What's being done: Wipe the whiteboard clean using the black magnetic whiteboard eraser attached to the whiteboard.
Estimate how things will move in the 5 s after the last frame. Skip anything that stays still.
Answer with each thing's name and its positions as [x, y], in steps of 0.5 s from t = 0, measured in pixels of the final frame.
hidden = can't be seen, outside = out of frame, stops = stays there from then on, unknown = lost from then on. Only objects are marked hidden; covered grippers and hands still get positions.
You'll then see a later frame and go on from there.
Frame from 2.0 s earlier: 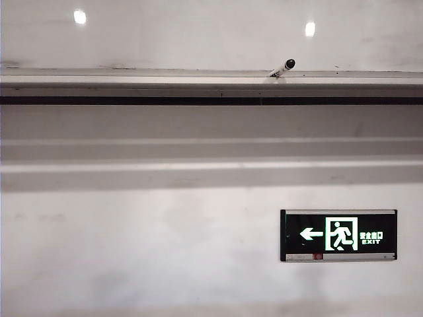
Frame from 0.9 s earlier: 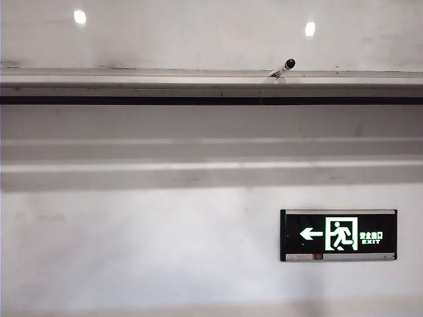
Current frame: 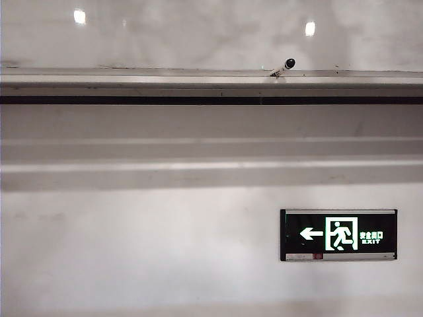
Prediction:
black whiteboard eraser: hidden hidden hidden hidden hidden hidden [211, 5] hidden hidden [191, 4] hidden

